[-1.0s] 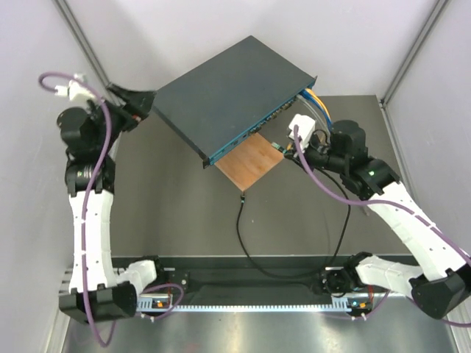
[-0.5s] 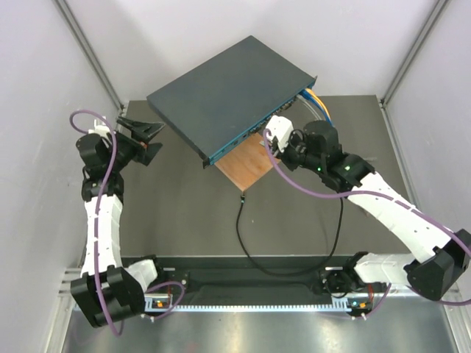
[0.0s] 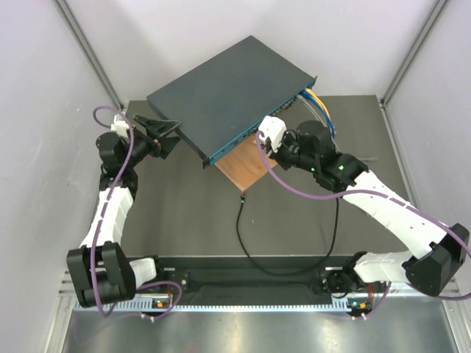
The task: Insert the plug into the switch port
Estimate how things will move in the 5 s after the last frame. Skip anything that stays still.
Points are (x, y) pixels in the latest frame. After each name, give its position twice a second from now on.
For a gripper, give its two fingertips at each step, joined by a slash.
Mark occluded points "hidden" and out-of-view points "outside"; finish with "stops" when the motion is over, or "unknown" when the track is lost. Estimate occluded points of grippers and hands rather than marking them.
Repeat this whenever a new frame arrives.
black cable's teal-banded plug: (260, 144) (256, 143) (255, 143) (255, 142) (253, 141) stops
robot's left gripper: (178, 137)/(178, 122) (185, 132)/(186, 124) stops
robot's right gripper: (267, 150)/(268, 149) (259, 142)/(259, 142) (260, 148)/(261, 148) (261, 148)/(261, 147) (258, 146)/(258, 146) (258, 146)/(258, 146) (258, 145)/(258, 145) (256, 143)/(257, 143) stops

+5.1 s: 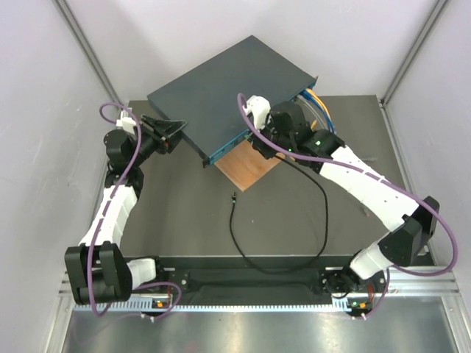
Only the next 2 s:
robot's left gripper: (186, 131)/(187, 123) (185, 131)/(185, 122) (166, 132)/(168, 117) (121, 142)/(134, 129) (146, 175)/(169, 179)
robot's right gripper: (254, 144)/(256, 143) (254, 145)/(263, 135) (262, 157)/(280, 136) (313, 142)/(337, 129) (339, 164)/(362, 160)

